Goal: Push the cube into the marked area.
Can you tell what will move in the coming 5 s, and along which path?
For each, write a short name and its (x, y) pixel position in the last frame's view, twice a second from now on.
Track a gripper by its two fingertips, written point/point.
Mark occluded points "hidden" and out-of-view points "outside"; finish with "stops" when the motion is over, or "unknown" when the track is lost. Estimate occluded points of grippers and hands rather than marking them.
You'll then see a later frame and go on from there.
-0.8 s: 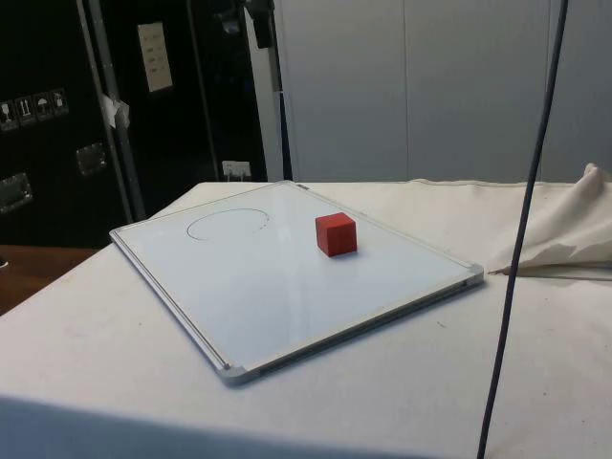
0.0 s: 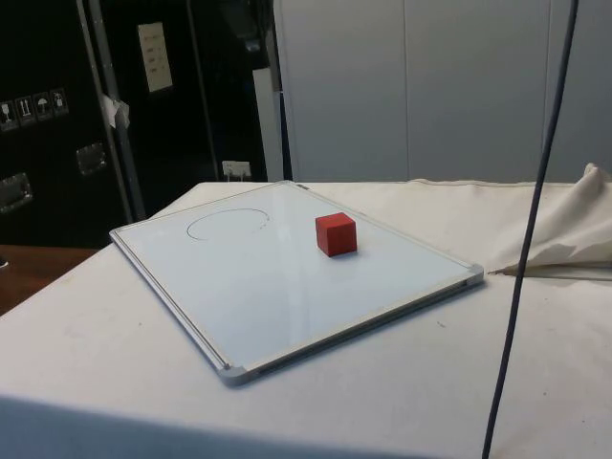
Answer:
red cube: (336, 234) (336, 234) (336, 234) (336, 234) (334, 234) (332, 234) (329, 234) (315, 233) (297, 231) (279, 230) (263, 229)
gripper: (259, 67)/(262, 65) (286, 96)/(289, 94) (315, 128)/(318, 126) (345, 161)/(347, 158) (356, 188)/(358, 185) (355, 211)/(357, 207) (354, 234)/(356, 230) (336, 239)/(339, 236) (315, 241)/(318, 238) (293, 243)/(297, 240) (274, 242)/(278, 239)

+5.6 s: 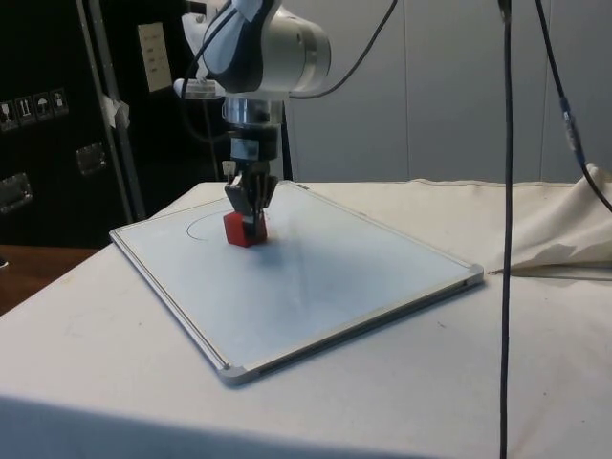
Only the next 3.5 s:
red cube: (245, 228) (239, 227) (227, 223) (221, 218) (214, 214) stops
gripper: (251, 241)/(255, 238) (244, 242)/(250, 239) (232, 238)/(238, 236) (224, 234)/(229, 232) (215, 229)/(221, 227) (212, 212)/(218, 211) (208, 196)/(215, 195) (206, 183)/(212, 182)

